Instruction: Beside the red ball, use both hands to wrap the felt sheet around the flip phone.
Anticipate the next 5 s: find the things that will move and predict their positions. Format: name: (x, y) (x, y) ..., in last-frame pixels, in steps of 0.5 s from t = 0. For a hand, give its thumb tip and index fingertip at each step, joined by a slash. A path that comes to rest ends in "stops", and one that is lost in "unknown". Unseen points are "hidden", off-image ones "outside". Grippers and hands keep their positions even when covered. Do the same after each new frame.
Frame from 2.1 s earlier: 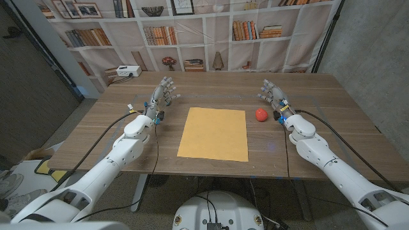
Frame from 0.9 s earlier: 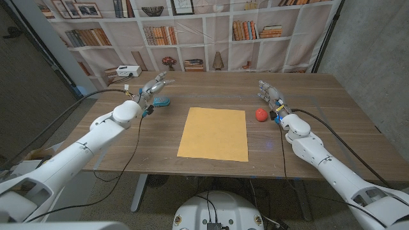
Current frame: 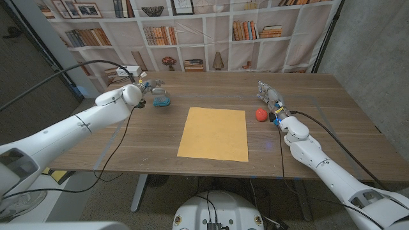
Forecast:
teal flip phone: (162, 102) (162, 102) (162, 102) (162, 102) hidden hidden hidden hidden hidden hidden (179, 94)
left robot hand: (167, 93)/(164, 82) (165, 97)/(165, 87) (163, 101)/(165, 92) (161, 104)/(164, 94) (161, 106)/(164, 95) (161, 107)/(163, 96) (160, 107)/(162, 96) (161, 106)/(163, 96) (166, 104)/(168, 94) (174, 101)/(174, 91) (182, 99)/(181, 89)

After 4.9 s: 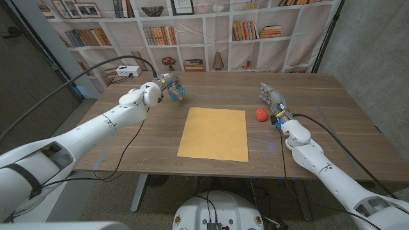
teal flip phone: (177, 94) (185, 94) (193, 94) (200, 101) (206, 109) (209, 117) (211, 124) (211, 127) (213, 127) (214, 125) (212, 122)
left robot hand: (181, 98)/(180, 89) (189, 99)/(188, 89) (196, 100)/(196, 89) (202, 108)/(203, 97) (207, 115)/(209, 105) (210, 124)/(214, 112) (212, 130)/(217, 119) (212, 134)/(217, 122) (213, 134)/(218, 122) (215, 131)/(219, 120) (213, 126)/(217, 117)
right robot hand: (259, 96)/(261, 83) (260, 98)/(262, 84) (261, 100)/(263, 86) (262, 98)/(264, 85) (263, 96)/(265, 84) (264, 96)/(266, 83) (267, 98)/(269, 85) stops

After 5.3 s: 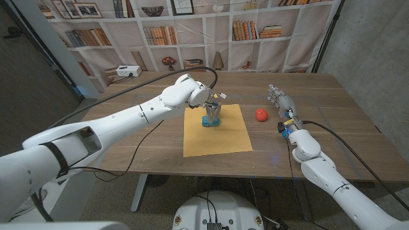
left robot hand: (212, 123)/(215, 116) (212, 120)/(215, 111) (206, 115)/(207, 106) (195, 113)/(196, 104) (190, 114)/(191, 105) (188, 114)/(190, 106) (189, 113)/(191, 105) (191, 112)/(192, 105) (194, 113)/(196, 104) (198, 114)/(200, 105) (200, 116)/(202, 107)

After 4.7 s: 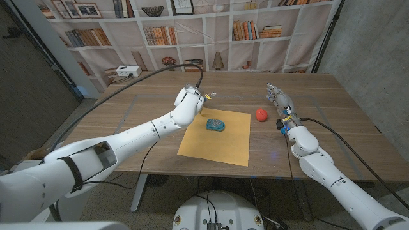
teal flip phone: (215, 125) (215, 125) (213, 121) (209, 123) (204, 121) (204, 123) (203, 127) (200, 127) (197, 128) stops
yellow felt sheet: (217, 136) (217, 136) (215, 132) (210, 133) (206, 130) (206, 132) (206, 135) (203, 134) (199, 132) (198, 132) (197, 130)
left robot hand: (199, 114)/(201, 105) (201, 117)/(203, 107) (200, 114)/(204, 105) (198, 111)/(204, 102) (196, 107)/(204, 99) (199, 107)/(207, 99) (202, 108)/(209, 100) (198, 108)/(206, 99) (195, 107)/(202, 99) stops
right robot hand: (267, 96)/(268, 84) (268, 96)/(269, 84) (269, 96)/(271, 83) (269, 95)/(271, 83) (269, 95)/(271, 83) (269, 95)/(269, 82) (267, 95)/(268, 83) (264, 95)/(264, 84) (261, 94)/(260, 86) (255, 100)/(249, 97) (244, 110)/(239, 109)

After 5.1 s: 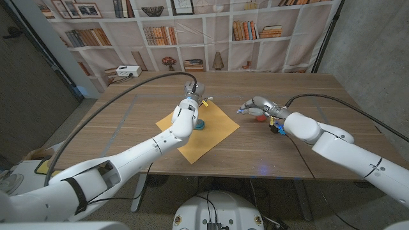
teal flip phone: (196, 125) (196, 121) (196, 120) (197, 119) (197, 118) (199, 117) (200, 116) (201, 116) (201, 117) stops
yellow felt sheet: (197, 129) (197, 125) (198, 125) (199, 124) (200, 123) (200, 122) (201, 120) (201, 117) (200, 116) (197, 116) (197, 119)
left robot hand: (195, 104)/(201, 97) (196, 102)/(202, 95) (198, 100)/(204, 95) (201, 99)/(206, 95) (202, 98)/(208, 94) (203, 96)/(208, 93) (203, 95)/(209, 92) (204, 94)/(208, 92) (202, 98)/(205, 96) (199, 105)/(203, 102) (196, 115)/(200, 113)
right robot hand: (242, 112)/(237, 112) (238, 119)/(229, 119) (228, 122)/(221, 121) (219, 125)/(213, 122) (213, 128)/(209, 124) (211, 130)/(209, 127) (210, 133)/(210, 130) (211, 131)/(211, 128) (213, 128)/(212, 126) (214, 127)/(213, 125) (215, 126)/(215, 123)

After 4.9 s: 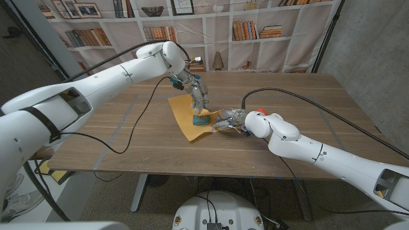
yellow felt sheet: (197, 118) (197, 123) (198, 121) (200, 120) (203, 119) (205, 118) (205, 118) (204, 118) (203, 118) (201, 118) (199, 118)
left robot hand: (197, 113)/(201, 111) (190, 125)/(194, 125) (188, 127)/(192, 128) (189, 125)/(192, 128) (190, 124)/(193, 127) (190, 123)/(194, 127) (190, 123)/(193, 127) (189, 122)/(193, 127) (188, 122)/(192, 127) (193, 114)/(197, 115) (200, 105)/(203, 100)
right robot hand: (215, 127)/(214, 124) (217, 125)/(218, 121) (220, 121)/(222, 116) (219, 116)/(219, 111) (217, 111)/(215, 106) (215, 105)/(212, 102) (213, 114)/(209, 109) (211, 117)/(206, 113) (209, 118)/(203, 115) (208, 119)/(203, 117) (208, 120)/(204, 119)

